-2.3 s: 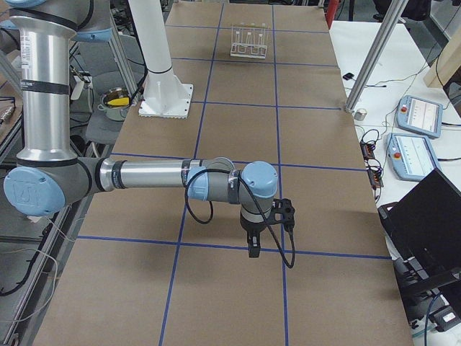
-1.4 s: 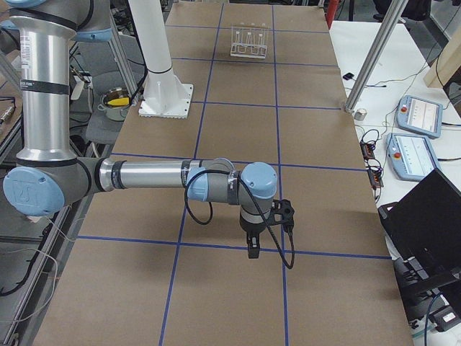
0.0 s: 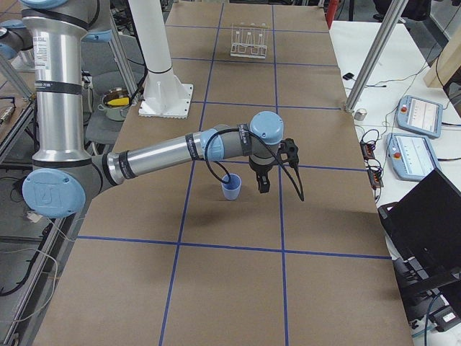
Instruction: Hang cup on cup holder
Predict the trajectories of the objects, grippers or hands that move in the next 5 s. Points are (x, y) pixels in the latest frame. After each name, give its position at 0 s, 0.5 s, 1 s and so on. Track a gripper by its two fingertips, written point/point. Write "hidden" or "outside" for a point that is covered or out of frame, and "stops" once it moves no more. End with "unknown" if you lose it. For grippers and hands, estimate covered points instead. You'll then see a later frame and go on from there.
light blue cup: (231, 187) (231, 187) (231, 187) (231, 187) (231, 187) (231, 187) hidden hidden hidden hidden (251, 40)
robot's left gripper: outside outside outside outside outside outside outside outside outside (278, 5)/(279, 3) (269, 14)/(273, 5)
robot's right gripper: (256, 165)/(261, 189) (241, 174)/(247, 195) (233, 180)/(239, 200) (229, 183)/(235, 202) (227, 186)/(232, 205) (229, 191)/(231, 197) (235, 183)/(235, 184) (260, 135)/(260, 136) (268, 90)/(268, 91) (261, 64)/(261, 65) (247, 48)/(247, 49)

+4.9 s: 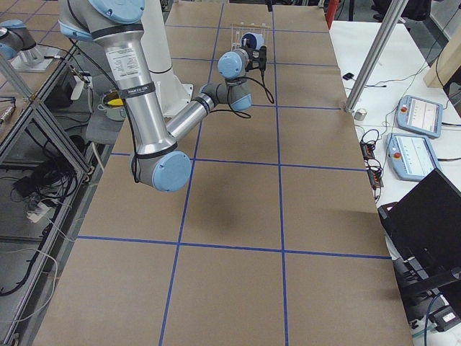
light blue cup: (252, 41) (244, 34) (236, 28) (230, 23) (229, 22) (228, 22) (227, 22) (226, 22) (225, 22) (233, 21) (249, 21)
robot's left gripper: (270, 13)/(274, 5) (263, 19)/(269, 6) (252, 22)/(260, 5) (238, 27)/(248, 10) (236, 28)/(246, 11) (233, 28)/(243, 12) (230, 27)/(239, 11) (229, 26)/(238, 11) (228, 25)/(235, 13) (231, 22)/(238, 10) (248, 17)/(254, 5)
robot's right gripper: (248, 49)/(248, 51) (241, 41)/(241, 42) (236, 36)/(237, 38) (228, 34)/(228, 35) (226, 33)/(227, 34) (227, 33)/(227, 34) (227, 33)/(227, 34) (227, 34)/(227, 35) (226, 26)/(228, 41) (229, 35)/(230, 55) (243, 55)/(244, 76)

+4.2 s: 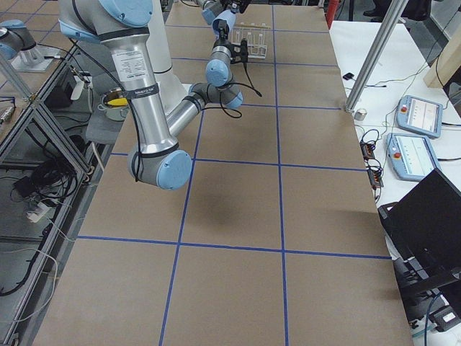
light blue cup: (224, 22) (241, 21) (257, 20) (269, 18) (276, 13) (276, 12) (271, 16) (266, 23) (264, 27) (262, 32) (261, 35)
robot's left gripper: (227, 24)/(234, 12) (238, 19)/(244, 7) (257, 18)/(262, 7) (275, 14)/(278, 7) (281, 5)/(282, 4) (280, 2)/(280, 4) (274, 9)/(273, 13) (270, 14)/(269, 19) (267, 17)/(266, 22) (266, 21)/(265, 26) (265, 26)/(264, 31)
robot's right gripper: (226, 26)/(228, 47) (232, 44)/(234, 65) (258, 70)/(260, 92) (291, 105)/(294, 128) (300, 151)/(306, 175) (290, 189)/(298, 212) (273, 206)/(281, 230) (266, 209)/(271, 233) (262, 207)/(266, 231) stops

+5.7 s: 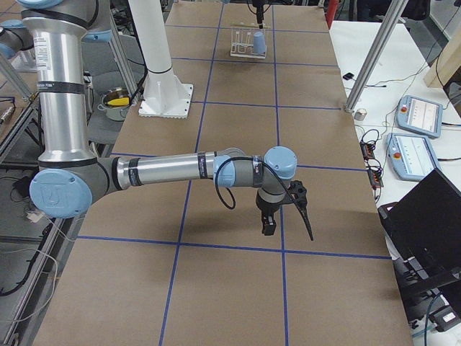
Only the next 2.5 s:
robot's left gripper: (263, 21)/(262, 29) (264, 6)/(262, 13) outside/(259, 3) outside/(258, 0) stops
robot's right gripper: (261, 208)/(265, 232) (260, 213)/(263, 237) (255, 219)/(257, 243) stops

